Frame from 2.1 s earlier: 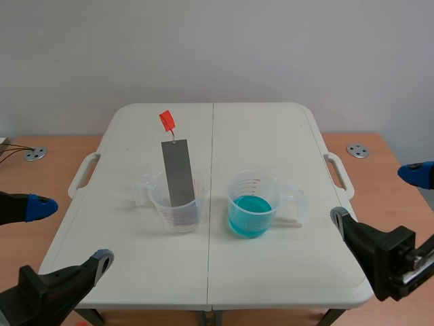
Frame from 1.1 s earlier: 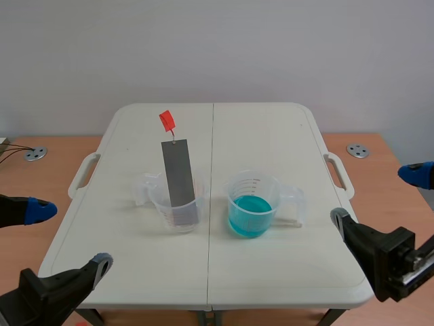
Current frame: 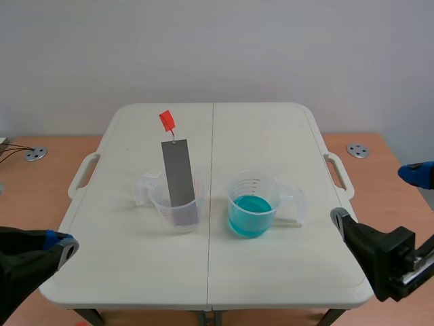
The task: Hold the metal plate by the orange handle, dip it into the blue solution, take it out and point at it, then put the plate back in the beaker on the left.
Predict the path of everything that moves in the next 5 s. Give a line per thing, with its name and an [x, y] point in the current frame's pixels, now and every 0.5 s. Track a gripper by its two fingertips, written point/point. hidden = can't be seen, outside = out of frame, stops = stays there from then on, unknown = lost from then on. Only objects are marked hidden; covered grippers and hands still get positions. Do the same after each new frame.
robot's left gripper: [73, 267]/[73, 267] outside outside outside outside outside outside outside outside stops
robot's right gripper: [350, 208]/[414, 174] [322, 182]/[383, 152] [293, 143]/[348, 123] [239, 128]/[288, 115] [204, 117]/[250, 111] [175, 107]/[220, 104] [147, 119]/[192, 117] [137, 119]/[181, 115] [145, 120]/[171, 117] [152, 120]/[165, 119] [158, 119]/[159, 119]

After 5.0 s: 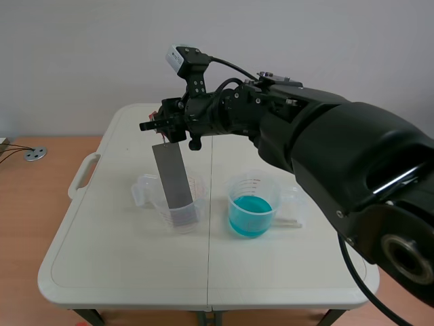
metal plate with orange handle: [172, 177] [164, 177] [165, 165] [162, 148] [169, 113] [210, 80] [267, 74] [275, 101] stops
robot's left gripper: outside outside outside outside outside outside [26, 186]/[26, 186] [170, 175]/[170, 175] [230, 189]/[230, 189] [236, 172]/[236, 172] [236, 172]/[236, 172]
robot's right gripper: [158, 119]/[159, 119] [142, 121]/[143, 121] [145, 117]/[146, 117] [145, 88]/[147, 88] [149, 42]/[150, 41] outside outside [280, 22]/[281, 22] stops

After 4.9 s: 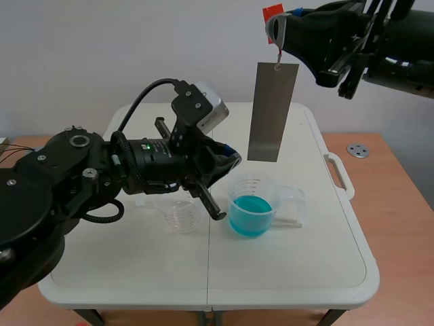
metal plate with orange handle: [273, 102] [273, 102] [266, 119] [256, 140] [252, 171] [251, 184] stops
robot's left gripper: [236, 172]/[236, 172] [207, 181]/[207, 181] [47, 185]/[47, 185] outside outside outside outside outside outside outside outside
robot's right gripper: [280, 22]/[281, 22] [279, 23]/[280, 23] [275, 27]/[276, 27] [259, 71]/[260, 70] [249, 117]/[250, 117] [248, 134]/[249, 133] stops

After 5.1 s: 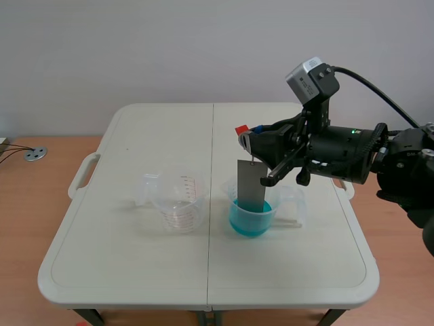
metal plate with orange handle: [251, 185] [251, 185] [257, 167] [261, 142] [257, 128] stops
robot's left gripper: outside outside outside outside outside [76, 193]/[76, 193] [169, 186]/[169, 186] [201, 188]/[201, 188] [209, 198]/[209, 198] [205, 195]/[205, 195] [66, 189]/[66, 189]
robot's right gripper: [248, 135]/[249, 135] [248, 134]/[249, 134] [255, 112]/[256, 112] [265, 75]/[266, 75] [260, 56]/[261, 55] [256, 49]/[257, 49] stops

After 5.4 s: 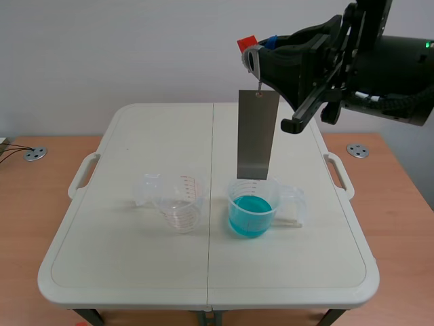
metal plate with orange handle: [256, 126] [249, 120] [227, 101] [191, 95] [157, 106] [150, 121] [151, 130] [162, 148] [169, 171] [168, 181] [171, 187]
robot's right gripper: [256, 51]/[257, 51] [256, 50]/[257, 49] [231, 17]/[233, 17] [181, 1]/[183, 0] [134, 22]/[136, 21] [129, 50]/[130, 49] [131, 55]/[132, 54] [142, 85]/[144, 84] [153, 113]/[154, 112] [155, 124]/[156, 123] [161, 138]/[162, 138]

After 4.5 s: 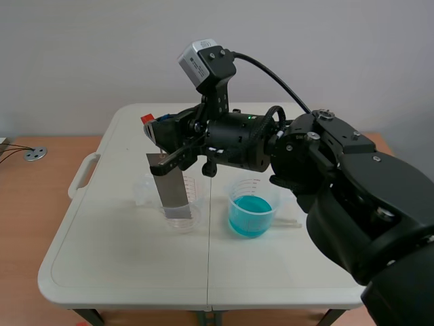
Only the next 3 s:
metal plate with orange handle: [168, 181] [171, 187] [173, 186] [177, 182] [182, 178] stops
robot's right gripper: [155, 124]/[156, 123] [161, 138]/[162, 138] [157, 139]/[170, 134] [176, 131]/[205, 122] [190, 111]/[238, 98] [247, 125]/[302, 104] [302, 182]/[364, 157]

